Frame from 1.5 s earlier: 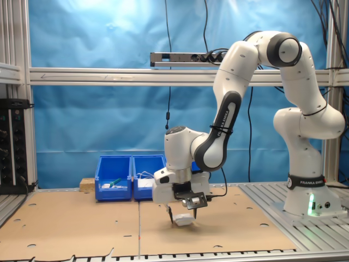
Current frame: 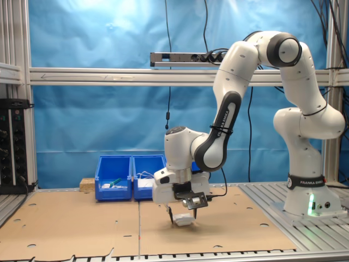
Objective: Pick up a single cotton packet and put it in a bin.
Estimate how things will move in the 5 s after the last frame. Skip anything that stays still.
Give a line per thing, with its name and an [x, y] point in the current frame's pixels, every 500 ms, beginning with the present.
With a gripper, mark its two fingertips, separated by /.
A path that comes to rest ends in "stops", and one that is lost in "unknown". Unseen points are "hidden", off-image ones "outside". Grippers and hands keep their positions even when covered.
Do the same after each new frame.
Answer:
white cotton packet: [184, 219] [184, 219] [184, 219] [184, 219] [184, 218] [184, 216] [184, 216] [181, 202] [179, 188] [178, 176] [179, 168]
robot gripper: [172, 224]/[195, 219] [172, 224]/[195, 219] [172, 224]/[195, 219] [172, 224]/[195, 219] [178, 223]/[190, 220] [182, 222]/[185, 221] [182, 222]/[185, 221] [180, 208]/[183, 207] [178, 193]/[181, 192] [177, 181]/[180, 180] [178, 173]/[181, 172]

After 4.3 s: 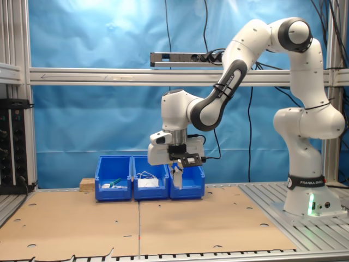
white cotton packet: [178, 180] [179, 171] [180, 163] [181, 155] [181, 154] [181, 152] [181, 151] [181, 151] [183, 161] [187, 181] [182, 184]
robot gripper: [176, 185]/[179, 183] [177, 176]/[181, 175] [179, 168]/[182, 167] [180, 159]/[183, 159] [180, 158]/[183, 157] [180, 157]/[183, 156] [180, 156]/[182, 155] [179, 155]/[182, 154] [178, 155]/[184, 154] [174, 156]/[187, 154] [172, 156]/[190, 153]

